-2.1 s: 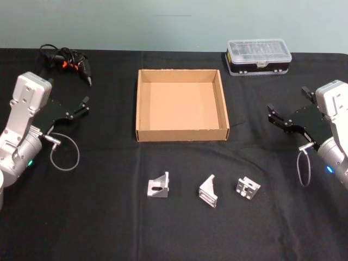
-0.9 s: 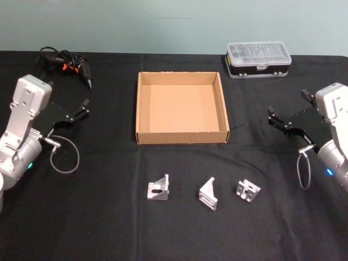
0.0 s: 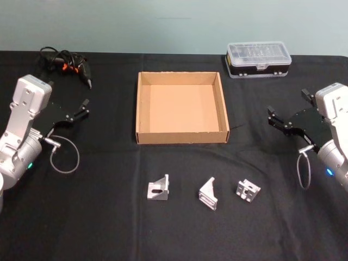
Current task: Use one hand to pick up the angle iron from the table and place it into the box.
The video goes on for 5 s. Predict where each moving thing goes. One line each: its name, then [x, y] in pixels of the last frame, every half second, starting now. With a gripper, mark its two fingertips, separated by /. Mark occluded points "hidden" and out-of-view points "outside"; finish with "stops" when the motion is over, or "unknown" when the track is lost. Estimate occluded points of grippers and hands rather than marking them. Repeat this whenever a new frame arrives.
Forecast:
silver metal angle bracket: [248, 190] [248, 190] [248, 190] [248, 190] [248, 190] [248, 190] [248, 190] [248, 190] [248, 190] [248, 188] [248, 182]
robot's right gripper: [271, 109]/[302, 92] [270, 108]/[303, 92] [269, 118]/[301, 95] [268, 153]/[296, 126] [254, 186]/[278, 159] [242, 203]/[263, 175] [236, 203]/[256, 174] [233, 205]/[253, 177] [237, 198]/[251, 179] [243, 187]/[247, 182] [244, 184]/[245, 183]

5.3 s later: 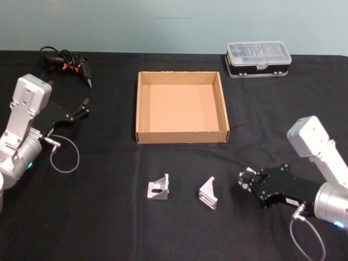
silver metal angle bracket: [249, 179] [242, 138] [224, 102] [212, 88] [204, 89] [203, 99] [203, 101] stops
robot's right gripper: [245, 177]/[246, 176] [239, 139]/[240, 137] [217, 98]/[219, 97] [208, 84]/[209, 82] [195, 86]/[196, 85] [197, 96]/[199, 95] [195, 98]/[203, 91] [193, 89]/[214, 71] [215, 121]/[242, 94] [224, 171]/[250, 140] [221, 222]/[245, 191]

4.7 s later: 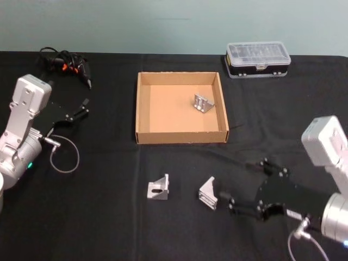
silver metal angle bracket: [208, 194] [208, 194] [208, 194] [208, 194] [208, 194] [208, 194] [208, 194] [206, 194] [205, 181] [218, 121] [206, 105]
robot's right gripper: [223, 197]/[248, 166] [218, 227]/[242, 197] [206, 226]/[229, 197] [200, 220]/[224, 193] [196, 217]/[220, 190] [194, 218]/[218, 191] [197, 211]/[212, 195] [203, 206]/[206, 202] [203, 195]/[206, 192] [217, 127]/[220, 125] [205, 110]/[208, 108]

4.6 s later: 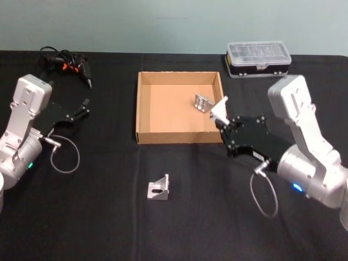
silver metal angle bracket: [220, 113] [203, 103] [192, 100] [185, 105] [184, 121] stops
robot's right gripper: [218, 120]/[221, 118] [203, 110]/[205, 108] [186, 108]/[188, 106] [185, 113]/[187, 110] [182, 116]/[192, 107] [178, 110]/[200, 91] [192, 137]/[215, 109] [190, 199]/[204, 163] [183, 208]/[194, 174] [171, 206]/[183, 173] [163, 201]/[175, 170]

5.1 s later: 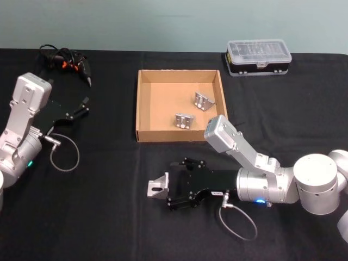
silver metal angle bracket: [159, 188] [159, 188] [160, 185] [161, 181] [171, 159] [188, 125] [204, 91] [193, 91] [182, 91] [173, 92] [178, 93]
robot's right gripper: [161, 201]/[173, 169] [157, 201]/[169, 169] [158, 196]/[167, 172] [162, 191]/[168, 175] [168, 172]/[175, 156] [204, 115]/[215, 102] [202, 98]/[214, 87] [179, 95]/[191, 84] [170, 96]/[181, 84] [170, 98]/[181, 87] [171, 103]/[185, 87]

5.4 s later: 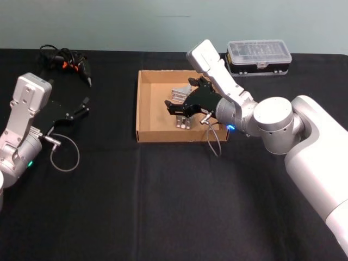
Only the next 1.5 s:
robot's right gripper: [168, 104]/[190, 83] [169, 96]/[192, 73] [202, 84]/[230, 63] [231, 94]/[261, 77]

